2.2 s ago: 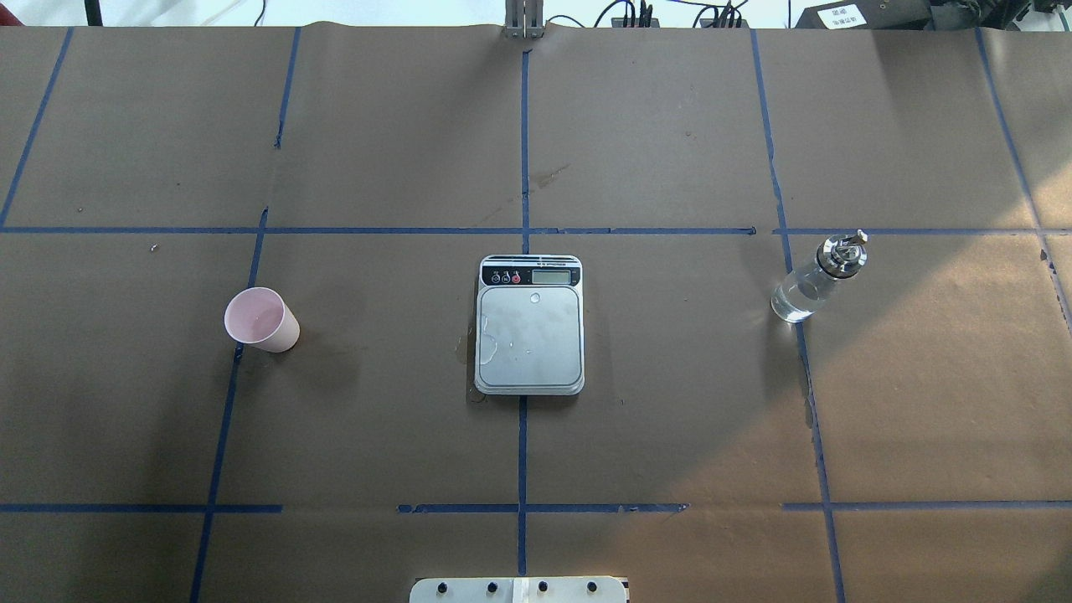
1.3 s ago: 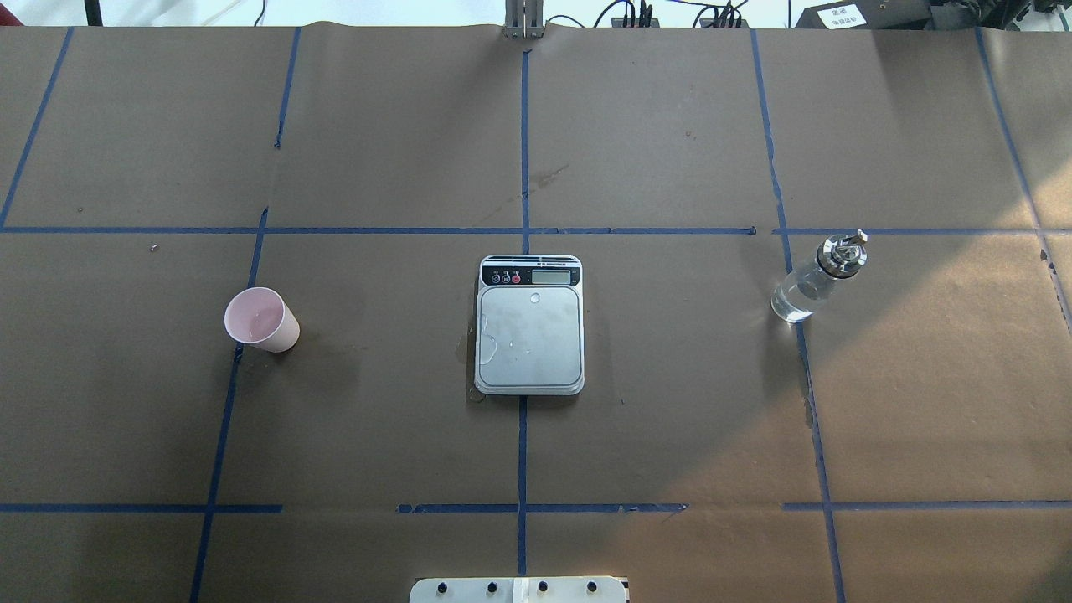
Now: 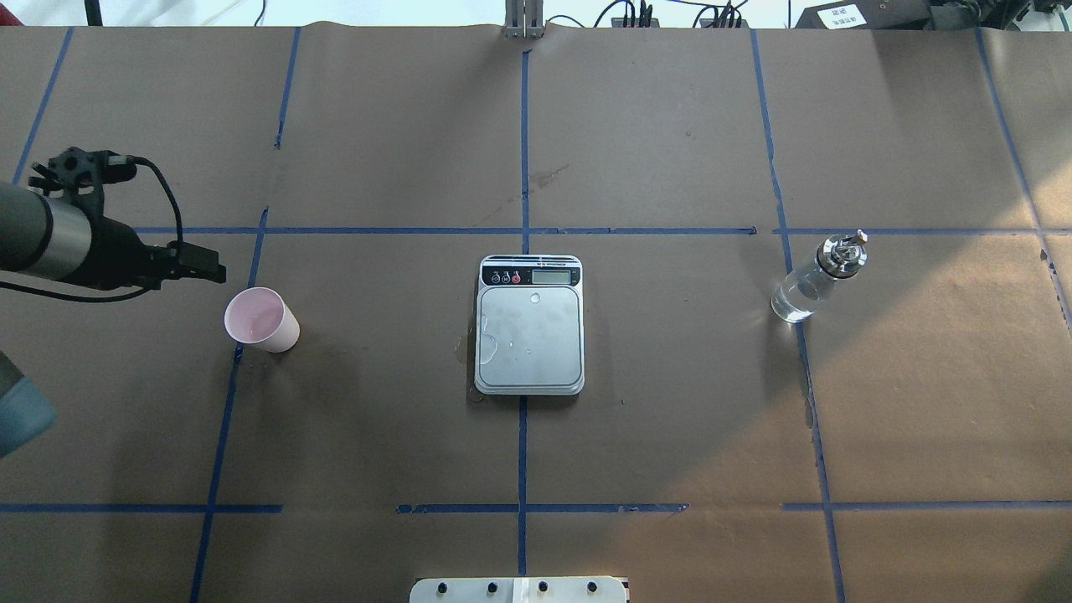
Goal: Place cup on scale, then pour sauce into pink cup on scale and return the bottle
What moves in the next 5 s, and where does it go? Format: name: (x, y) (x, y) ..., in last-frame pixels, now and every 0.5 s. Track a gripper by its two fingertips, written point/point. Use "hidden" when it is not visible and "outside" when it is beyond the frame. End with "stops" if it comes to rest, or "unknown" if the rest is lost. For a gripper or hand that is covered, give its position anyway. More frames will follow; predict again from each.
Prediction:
pink cup: (261, 318) (261, 318) (261, 318) (277, 309) (293, 300) (361, 290) (491, 294) (529, 317) stops
robot's left gripper: (163, 280)/(223, 275) (219, 314)/(277, 309) (227, 320)/(274, 315) (250, 320)/(253, 320) (264, 308)/(267, 307) (377, 278)/(380, 277) (483, 312)/(485, 311) (509, 328)/(511, 327) (489, 326)/(514, 317) (400, 265)/(471, 239) (261, 133)/(341, 114)
robot's right gripper: outside outside outside outside outside outside outside outside outside outside (974, 283)/(1055, 294)

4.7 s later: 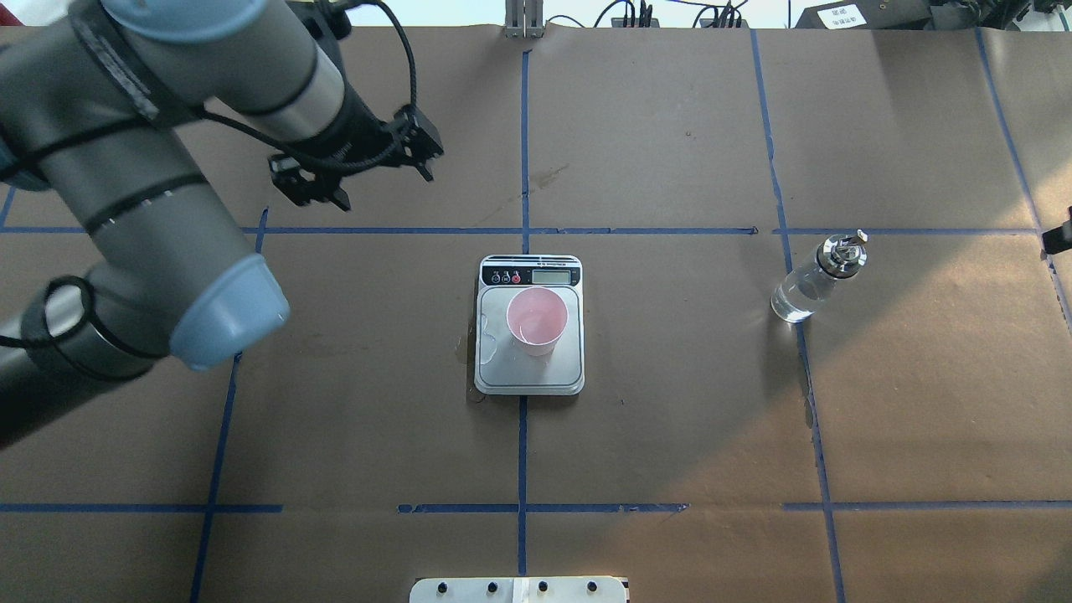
clear glass bottle with metal spout: (816, 280) (816, 280) (816, 280) (816, 280) (816, 280) (816, 280) (816, 280) (816, 280) (816, 277) (798, 252) (755, 223)
robot's left gripper: (350, 201)/(425, 175) (149, 91)/(232, 87) outside/(21, 94) outside outside outside outside outside outside outside outside
robot's right gripper: (1044, 248)/outside (936, 307)/(1015, 318) (856, 342)/(932, 351) (816, 321)/(888, 328) (780, 305)/(850, 309) (779, 302)/(848, 305) (780, 290)/(847, 291) (773, 277)/(839, 275) (778, 271)/(837, 269) (777, 254)/(824, 246) (737, 232)/(785, 212)

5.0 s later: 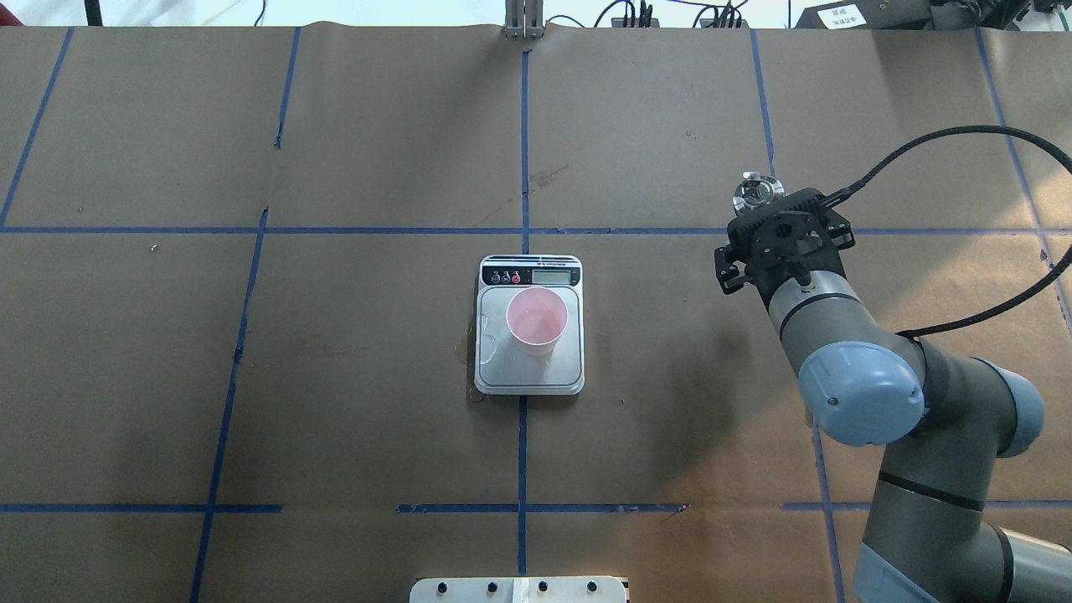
clear glass bottle with metal spout: (752, 221) (723, 225) (706, 239) (689, 253) (670, 244) (672, 227) (673, 228) (671, 248) (647, 260) (649, 258) (709, 238)
robot's right gripper: (735, 231)/(783, 210) (713, 232)/(753, 199) (693, 254)/(720, 221) (674, 262)/(689, 230) (669, 245)/(667, 213) (678, 227)/(663, 196) (676, 226)/(666, 194) (662, 254)/(671, 222) (634, 267)/(657, 235) (632, 265)/(672, 237) (692, 245)/(740, 227)

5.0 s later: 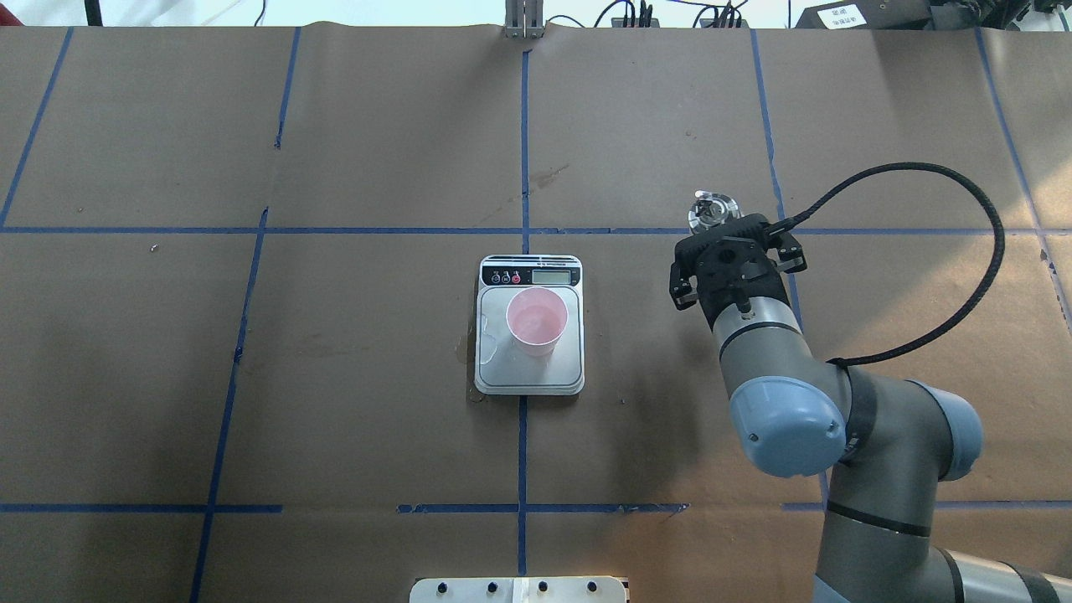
clear glass bottle with metal spout: (714, 236) (786, 249) (829, 271) (823, 279) (817, 286) (817, 291) stops
robot's right gripper: (696, 245)/(744, 227) (752, 251)/(801, 246) (796, 266)/(843, 266) (808, 276)/(854, 277) (791, 280)/(836, 282) (790, 282)/(835, 283) (781, 288)/(846, 288) (783, 331)/(850, 328) (830, 374)/(906, 366) (947, 331)/(1028, 315) outside

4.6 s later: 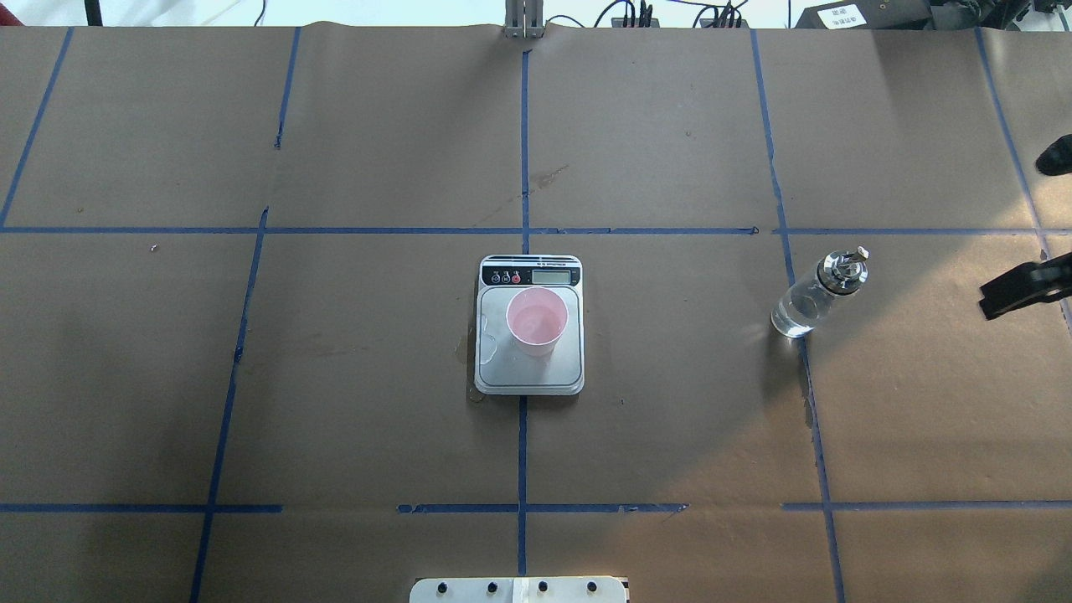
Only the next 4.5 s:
robot's right gripper: (983, 314)/(1063, 296) outside outside outside outside stops

